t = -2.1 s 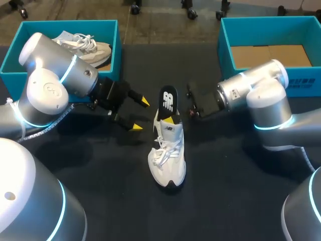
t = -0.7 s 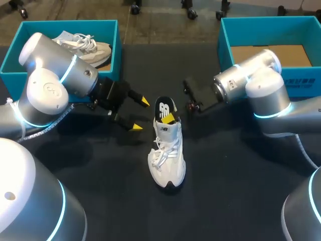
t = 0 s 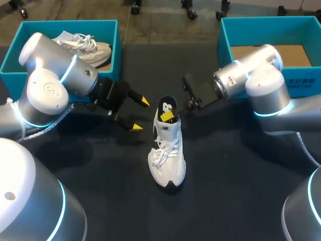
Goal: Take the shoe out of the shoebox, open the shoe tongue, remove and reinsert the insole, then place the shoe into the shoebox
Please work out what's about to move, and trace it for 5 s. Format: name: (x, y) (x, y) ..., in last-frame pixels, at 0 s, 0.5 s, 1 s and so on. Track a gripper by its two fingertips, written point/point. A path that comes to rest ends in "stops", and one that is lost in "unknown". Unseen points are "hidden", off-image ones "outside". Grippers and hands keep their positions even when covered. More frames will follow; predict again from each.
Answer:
robot's right gripper: (162, 120)/(162, 120) (165, 115)/(165, 115) (162, 124)/(162, 125) (161, 122)/(162, 122) (161, 116)/(162, 117) (164, 109)/(166, 110) (165, 106)/(166, 106) (162, 108)/(163, 108) (161, 104)/(163, 105) (163, 93)/(165, 93) (164, 92)/(166, 91)

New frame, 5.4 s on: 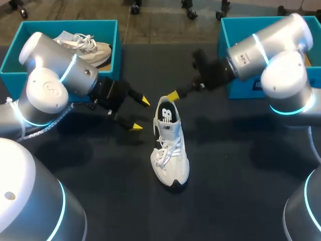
robot's left gripper: (147, 107)/(141, 127) (139, 95)/(131, 117) (128, 86)/(119, 109) (123, 82)/(112, 104) (114, 73)/(104, 96) stops
robot's right gripper: (169, 100)/(170, 100) (173, 102)/(173, 102) (175, 103)/(175, 103) (175, 101)/(175, 101) (176, 107)/(176, 107) (169, 110)/(169, 110) (171, 118)/(171, 118) (172, 121)/(172, 121) (170, 125)/(170, 125) (168, 128)/(168, 128) (169, 119)/(169, 119)

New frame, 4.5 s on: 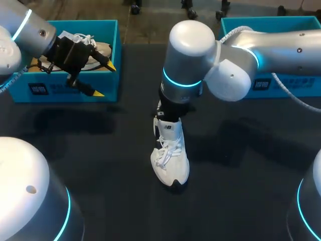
robot's right gripper: (168, 128)/(168, 128) (169, 119)/(169, 119) (168, 122)/(168, 122) (166, 114)/(166, 114) (164, 120)/(164, 120) (165, 126)/(165, 126) (167, 129)/(167, 129) (166, 124)/(166, 124) (168, 127)/(168, 127) (165, 130)/(176, 128) (157, 134)/(182, 129)

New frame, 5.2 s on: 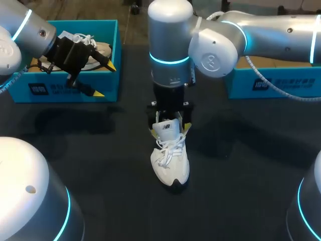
robot's right gripper: (157, 134)/(182, 129) (156, 131)/(182, 126) (154, 130)/(181, 126) (153, 121)/(179, 115) (149, 117)/(178, 111) (152, 132)/(176, 130) (153, 143)/(182, 142) (164, 140)/(175, 139) (168, 133)/(175, 133) (168, 126)/(175, 125) (170, 122)/(175, 122)

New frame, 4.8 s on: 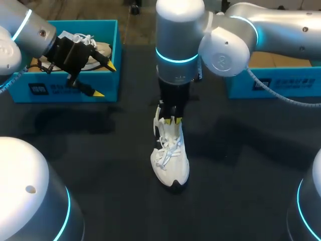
white sneaker: (170, 144) (170, 144) (170, 144) (170, 144) (170, 144) (170, 144) (170, 144) (166, 143) (164, 137) (171, 114) (188, 89)
robot's right gripper: (170, 123)/(175, 122) (172, 118)/(177, 117) (170, 109)/(178, 104) (159, 109)/(177, 93) (159, 111)/(172, 92) (170, 109)/(170, 90) (167, 112)/(166, 93) (168, 114)/(168, 103) (168, 109)/(168, 106) (171, 87)/(171, 84) (184, 62)/(184, 60)

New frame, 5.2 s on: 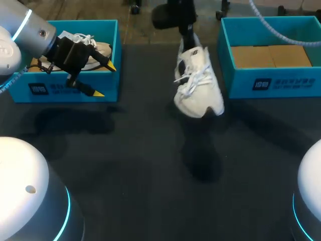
white sneaker: (198, 79) (236, 66) (246, 65) (256, 64) (281, 56) (306, 47) (320, 46) (315, 48) (307, 48) (295, 41) (291, 37)
robot's right gripper: (193, 53)/(192, 50) (225, 42)/(224, 39) (243, 35)/(242, 33) (244, 36)/(244, 33) (266, 29)/(266, 26) (293, 24)/(292, 22) outside outside outside outside outside

